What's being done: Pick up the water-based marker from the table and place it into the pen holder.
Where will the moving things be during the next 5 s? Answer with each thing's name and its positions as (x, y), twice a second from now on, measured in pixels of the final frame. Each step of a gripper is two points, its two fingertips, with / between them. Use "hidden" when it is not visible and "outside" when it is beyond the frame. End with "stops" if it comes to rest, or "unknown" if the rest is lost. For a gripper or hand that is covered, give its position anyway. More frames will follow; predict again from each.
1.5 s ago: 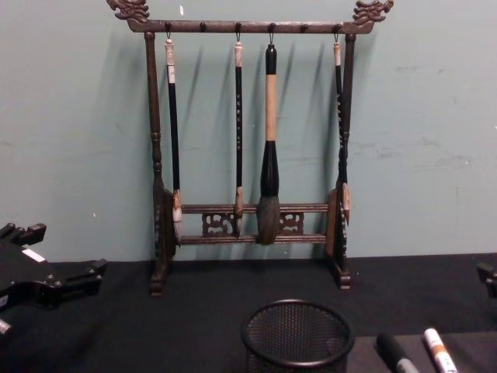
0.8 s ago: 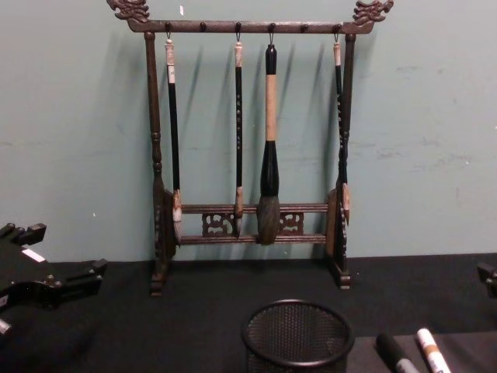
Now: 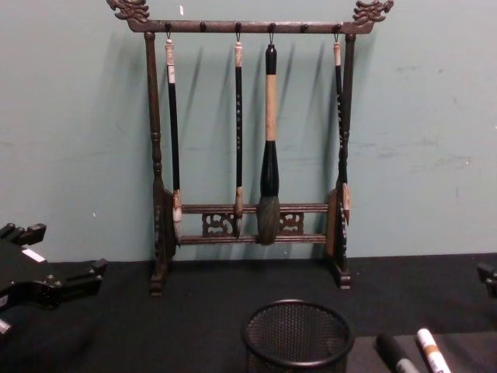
robot's right gripper: (486, 271)/outside (478, 269)/outside (455, 280)/outside (436, 303)/(493, 285) (424, 326)/(481, 306) (420, 351)/(476, 328) (421, 358)/(477, 335) (424, 362)/(481, 339) (423, 366)/(479, 341) (423, 365)/(479, 341) (426, 363)/(475, 342)

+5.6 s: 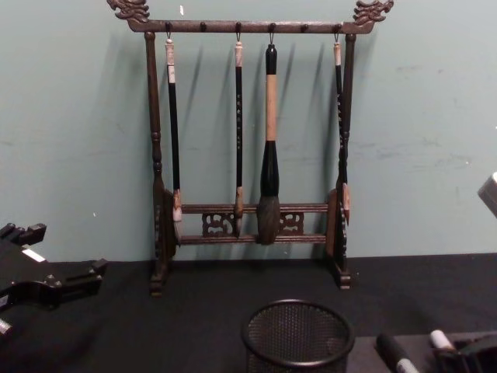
white marker with gold band: (457, 369) (461, 369) (461, 365) (448, 285) (420, 238) (370, 242) (320, 247) (289, 253) (286, 262) (273, 315) (282, 323)
robot's right gripper: (442, 357)/(461, 349) (448, 355)/(458, 350) (444, 343)/(454, 338) (433, 259)/(443, 256) (393, 176)/(403, 173) (319, 150)/(328, 148) (273, 190)/(283, 187) (265, 218)/(274, 215) (263, 224)/(272, 222) (252, 224)/(278, 218) (239, 228)/(289, 215)

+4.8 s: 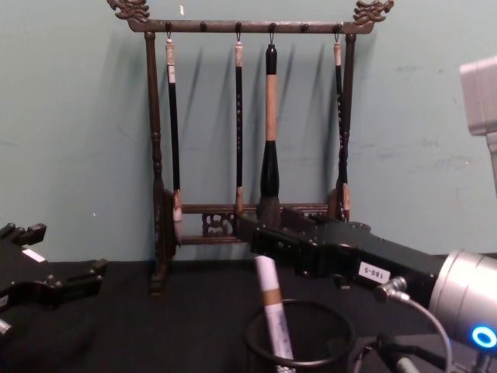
white marker with gold band: (279, 324) (287, 322) (292, 321) stops
robot's right gripper: (244, 226)/(284, 216) (249, 196)/(302, 186) (341, 165)/(395, 156) (394, 281)/(450, 262) (385, 347)/(438, 323) (376, 362)/(429, 336) (372, 365)/(424, 337) (370, 370)/(423, 342) (370, 371)/(423, 344) (378, 367)/(414, 348) (391, 360)/(404, 353)

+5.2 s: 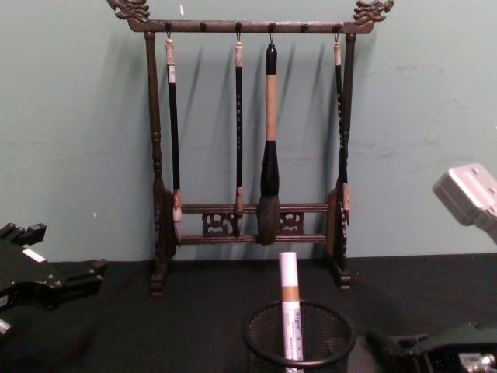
white marker with gold band: (292, 321) (292, 321) (292, 321) (292, 321) (293, 321) (296, 321) (304, 322) (315, 322) stops
black marker with silver label: (407, 370) (402, 274) (357, 215) (311, 228) (294, 267) (286, 303) (285, 330) (294, 331) stops
robot's right gripper: (390, 354)/(403, 348) (375, 250)/(388, 245) (330, 164)/(343, 161) (280, 197)/(293, 193) (264, 225)/(278, 220) (258, 236)/(272, 231) (248, 237)/(277, 226) (236, 240)/(290, 220) (306, 146)/(363, 133) (428, 207)/(488, 190) (446, 290)/outside

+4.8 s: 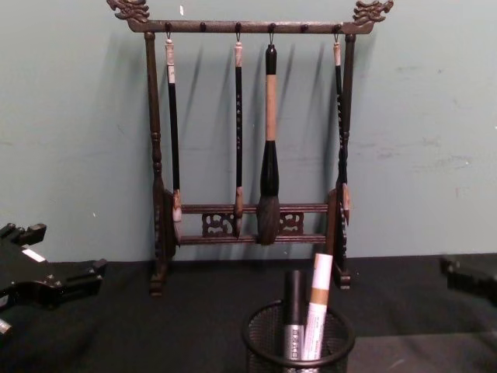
robot's right gripper: (446, 264)/outside (438, 309)/(495, 288) stops

